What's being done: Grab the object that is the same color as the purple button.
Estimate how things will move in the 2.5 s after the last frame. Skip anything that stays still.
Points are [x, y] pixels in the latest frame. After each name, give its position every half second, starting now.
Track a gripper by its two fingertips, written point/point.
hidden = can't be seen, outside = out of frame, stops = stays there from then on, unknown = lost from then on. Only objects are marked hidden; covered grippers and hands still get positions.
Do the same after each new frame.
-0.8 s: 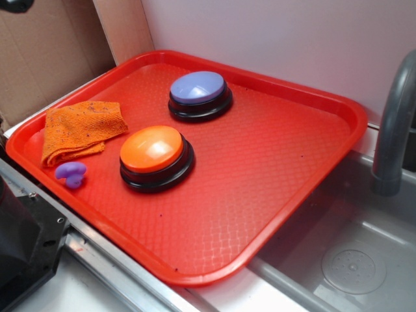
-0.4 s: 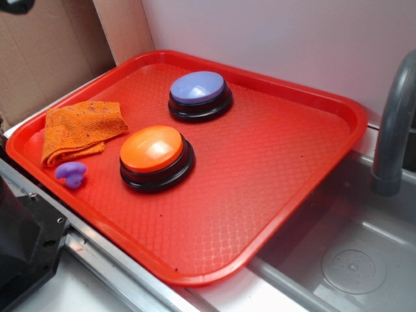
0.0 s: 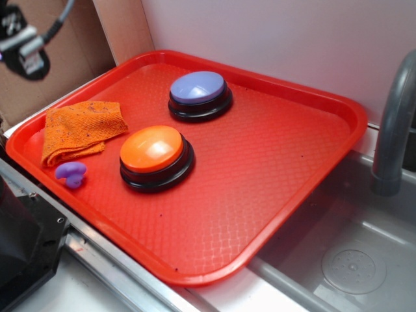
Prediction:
small purple toy: [72, 174] hidden hidden hidden hidden [56, 107]
robot's right gripper: [17, 60]/[42, 72] [37, 124]/[64, 142] [58, 159]/[81, 183] [63, 169]/[81, 185] [63, 168]/[77, 179] [54, 100]/[69, 104]

